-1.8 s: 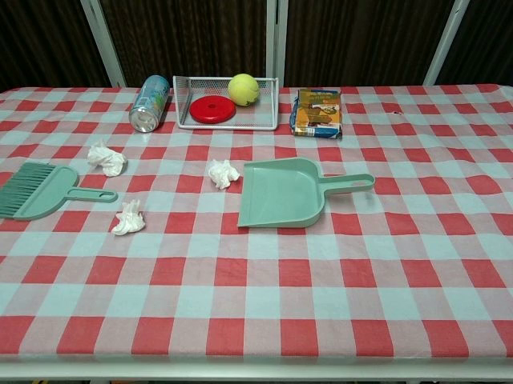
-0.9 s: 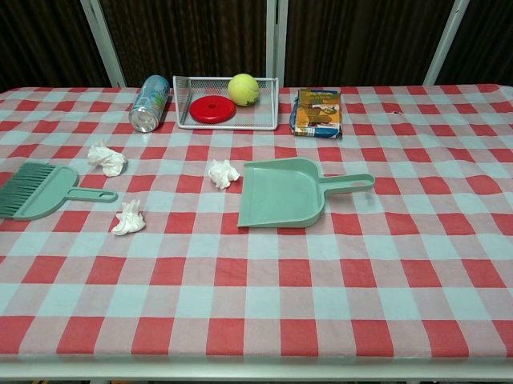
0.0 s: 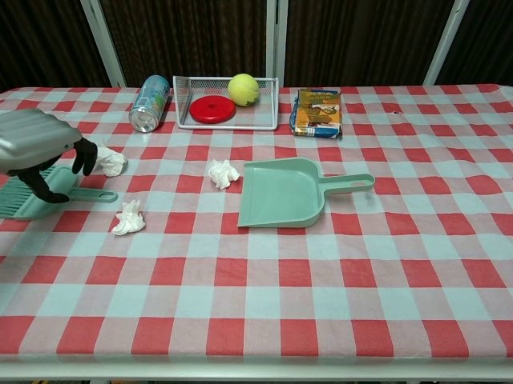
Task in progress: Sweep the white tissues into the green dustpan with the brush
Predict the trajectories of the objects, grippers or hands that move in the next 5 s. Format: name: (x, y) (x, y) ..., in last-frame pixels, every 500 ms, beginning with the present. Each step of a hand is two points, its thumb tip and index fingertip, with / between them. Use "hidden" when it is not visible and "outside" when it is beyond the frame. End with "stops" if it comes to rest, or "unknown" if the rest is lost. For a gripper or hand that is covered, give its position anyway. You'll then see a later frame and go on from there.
green hand brush: (46, 191) (46, 191) (47, 191) (45, 191) (38, 167) (27, 163) (27, 168) (27, 171) (28, 169) (36, 162) (80, 149)
green dustpan: (292, 192) (292, 192) (292, 192) (292, 192) (292, 192) (292, 192) (292, 192) (292, 192) (291, 191) (293, 188) (306, 183)
left robot hand: (67, 199)/(75, 172) (71, 208)/(79, 185) (77, 207)/(82, 186) (81, 199)/(80, 183) (69, 159)/(66, 143) (52, 155)/(50, 138) (51, 163)/(50, 144) (53, 166)/(52, 148) (53, 163)/(53, 146) (60, 155)/(59, 138) (104, 135)/(102, 122)
right robot hand: outside outside outside outside outside (398, 170)/(389, 143) (369, 188)/(364, 164) (353, 193)/(351, 172) (347, 190)/(347, 171) (347, 183)/(350, 166) (359, 176)/(363, 159)

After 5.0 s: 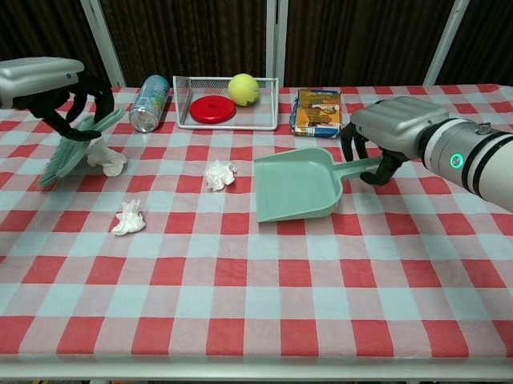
green hand brush: (76, 149) (132, 159) (180, 160) (158, 164) (133, 168) (172, 165) (225, 164) (240, 163) (217, 147) (157, 144) (117, 154)
green dustpan: (307, 183) (289, 182) (277, 184) (276, 188) (279, 187) (276, 184) (270, 183) (247, 188) (247, 188) (249, 192) (250, 193)
crumpled white tissue: (107, 159) (156, 163) (195, 167) (204, 170) (200, 170) (204, 170) (230, 168) (243, 170) stops
crumpled white tissue: (219, 175) (219, 175) (222, 177) (226, 182) (227, 184) (225, 183) (245, 180) (254, 186) (257, 189) (260, 194) (261, 194)
crumpled white tissue: (128, 218) (128, 218) (130, 218) (132, 215) (131, 207) (162, 200) (217, 198) (231, 201) (232, 202) (235, 208) (236, 208)
left robot hand: (100, 134)/(99, 122) (155, 145)/(156, 133) (200, 145)/(202, 132) (175, 144)/(176, 131) (150, 147)/(147, 135) (192, 144)/(187, 134) (247, 142)/(242, 131) (264, 141)/(259, 130) (238, 121)/(234, 109) (178, 123)/(174, 111) (148, 144)/(144, 130)
right robot hand: (361, 176)/(364, 159) (341, 175)/(345, 159) (328, 176)/(332, 159) (327, 176)/(329, 160) (330, 174)/(332, 158) (326, 173)/(328, 157) (320, 175)/(323, 158) (299, 182)/(304, 166) (299, 184)/(304, 167) (308, 191)/(303, 162) (373, 153)/(361, 117)

